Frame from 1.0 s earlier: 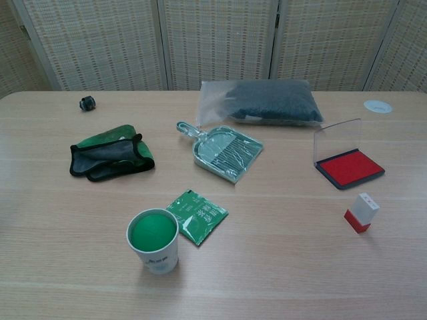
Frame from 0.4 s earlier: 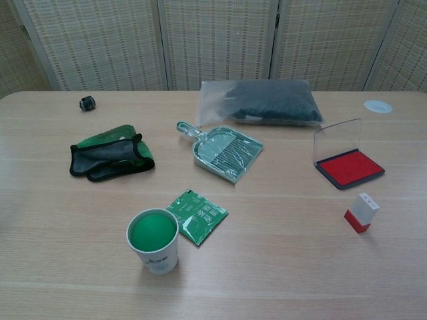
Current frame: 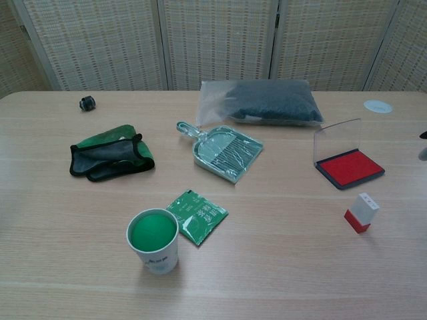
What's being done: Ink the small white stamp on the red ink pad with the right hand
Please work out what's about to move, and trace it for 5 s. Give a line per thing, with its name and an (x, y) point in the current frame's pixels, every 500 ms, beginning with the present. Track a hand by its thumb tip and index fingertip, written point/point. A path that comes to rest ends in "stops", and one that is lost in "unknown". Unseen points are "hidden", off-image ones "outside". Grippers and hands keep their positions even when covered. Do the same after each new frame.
small white stamp with red base: (362, 213) (362, 213) (362, 213) (362, 213) (362, 213) (362, 213) (359, 192) (364, 163) (366, 154) (364, 154) (363, 158)
right robot hand: (426, 202)/(420, 158) (412, 209)/(369, 169) (393, 212)/(356, 177) (387, 216)/(354, 185) (380, 219)/(353, 192) (373, 217)/(357, 198) (369, 197)/(357, 179) (373, 168)/(363, 151) (375, 157)/(366, 141) (371, 155)/(364, 141) (369, 159)/(362, 145)

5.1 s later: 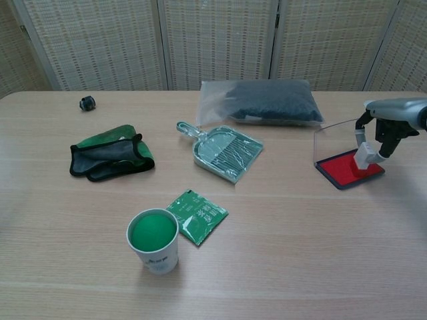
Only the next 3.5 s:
small white stamp with red base: (363, 159) (364, 161) (362, 161) (360, 154) (356, 191) (356, 198) (358, 202) (358, 202)
right robot hand: (368, 159)/(362, 146) (370, 162)/(364, 149) (368, 163)/(362, 149) (368, 157)/(359, 141) (364, 195)/(352, 178) (365, 200)/(352, 184) (367, 204)/(354, 188) (379, 211)/(331, 158)

